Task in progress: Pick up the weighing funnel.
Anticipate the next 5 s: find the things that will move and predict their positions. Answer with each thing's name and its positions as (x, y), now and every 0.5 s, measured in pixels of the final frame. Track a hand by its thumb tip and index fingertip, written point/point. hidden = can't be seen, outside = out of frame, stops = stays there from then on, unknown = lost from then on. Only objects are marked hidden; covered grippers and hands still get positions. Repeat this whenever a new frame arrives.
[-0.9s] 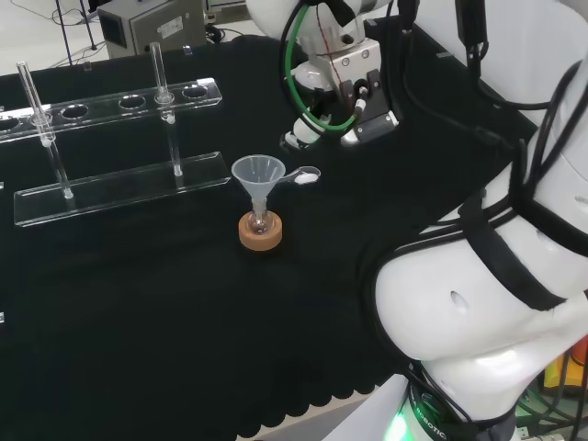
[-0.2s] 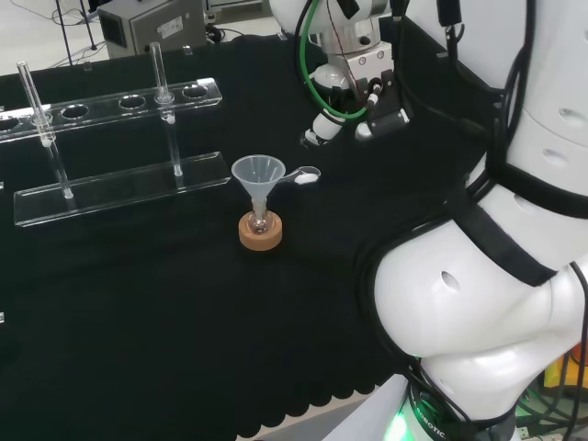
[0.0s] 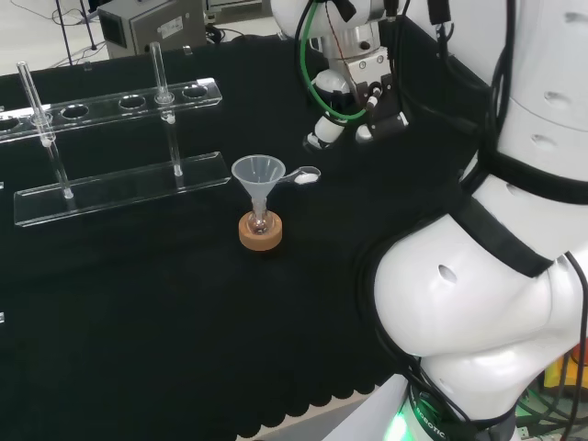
white robot hand: (309, 144)/(328, 131) (307, 154)/(326, 140) (302, 173)/(321, 157) (302, 176)/(319, 161) (301, 180)/(318, 164) (300, 184)/(316, 168) (300, 187)/(315, 171) (300, 187)/(314, 172) (301, 187)/(313, 172) stops

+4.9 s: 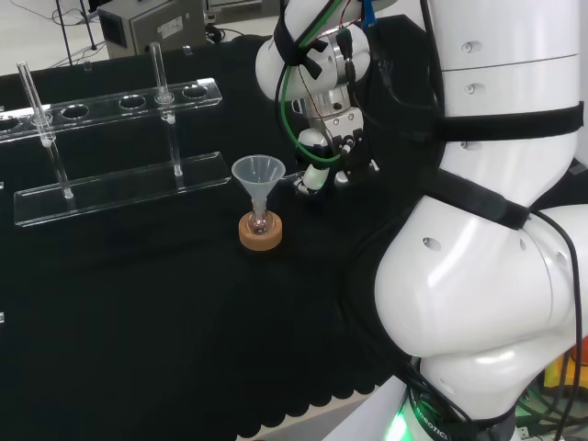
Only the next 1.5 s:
glass weighing funnel with white powder: (300, 177) (300, 180) (300, 166) (303, 150)
white robot hand: (300, 187)/(310, 173) (299, 188)/(309, 175) (302, 175)/(311, 161) (311, 159)/(318, 144)

